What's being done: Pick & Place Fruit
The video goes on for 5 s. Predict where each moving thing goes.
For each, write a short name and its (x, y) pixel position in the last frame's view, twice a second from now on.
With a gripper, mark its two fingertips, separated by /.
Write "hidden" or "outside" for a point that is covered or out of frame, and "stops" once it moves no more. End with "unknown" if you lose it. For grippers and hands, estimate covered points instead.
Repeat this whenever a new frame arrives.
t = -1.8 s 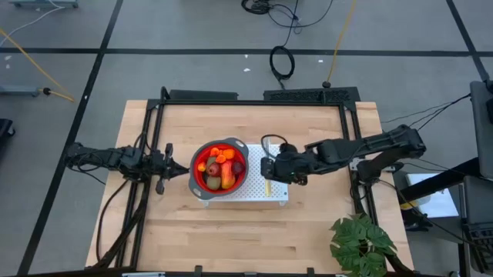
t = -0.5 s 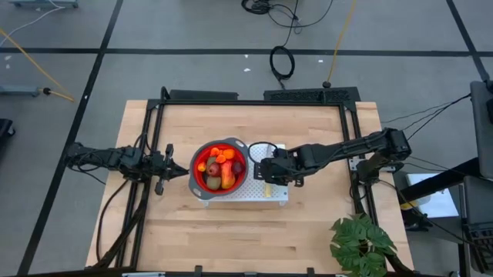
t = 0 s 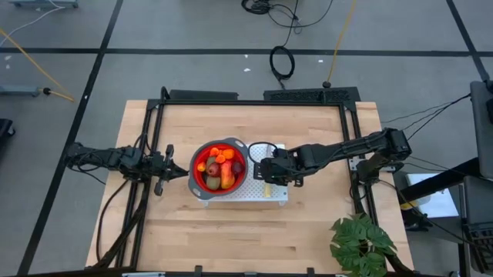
robot's right gripper: (267, 180)/(270, 181) (265, 180)/(271, 181) (268, 177)/(272, 178) (268, 176)/(269, 176) (274, 168)/(274, 168) (291, 166)/(291, 166) (306, 167)/(306, 167) (317, 162)/(317, 162) (316, 165)/(316, 165) (325, 171)/(325, 171) (323, 178)/(323, 178)

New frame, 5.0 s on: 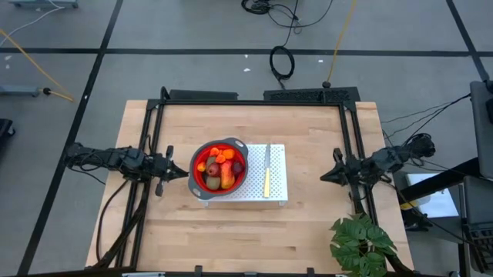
robot's right gripper: (323, 178)/(323, 178) (320, 179)/(320, 179) (314, 176)/(314, 176) stops

